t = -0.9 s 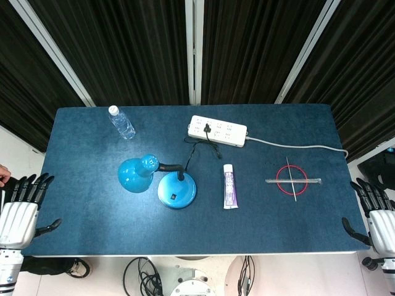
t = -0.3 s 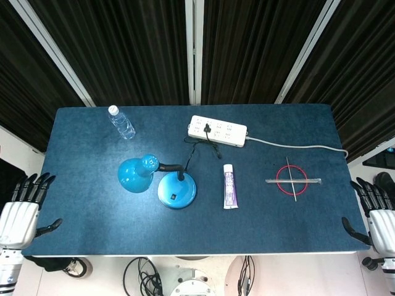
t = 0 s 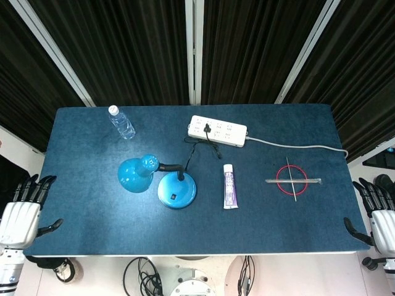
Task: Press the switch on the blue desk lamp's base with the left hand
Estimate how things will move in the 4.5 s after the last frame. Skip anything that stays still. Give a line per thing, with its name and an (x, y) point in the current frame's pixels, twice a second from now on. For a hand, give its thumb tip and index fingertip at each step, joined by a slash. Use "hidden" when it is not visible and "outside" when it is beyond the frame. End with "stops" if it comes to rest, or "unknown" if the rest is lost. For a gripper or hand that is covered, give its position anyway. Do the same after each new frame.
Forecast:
left robot hand: (62, 220)/(56, 177) (86, 221)/(93, 194) (127, 226)/(137, 200) (149, 222)/(162, 198) (157, 219)/(171, 197) (160, 217)/(173, 196) (161, 216)/(174, 196) (160, 217)/(174, 196) (150, 213)/(163, 191) (98, 202)/(104, 176)
right robot hand: (346, 218)/(353, 182) (344, 219)/(352, 183) (348, 219)/(356, 183) (349, 219)/(357, 183) (350, 218)/(359, 183) (351, 218)/(360, 182) (352, 218)/(360, 182) (352, 218)/(360, 182) (353, 218)/(362, 183) (349, 219)/(357, 183)

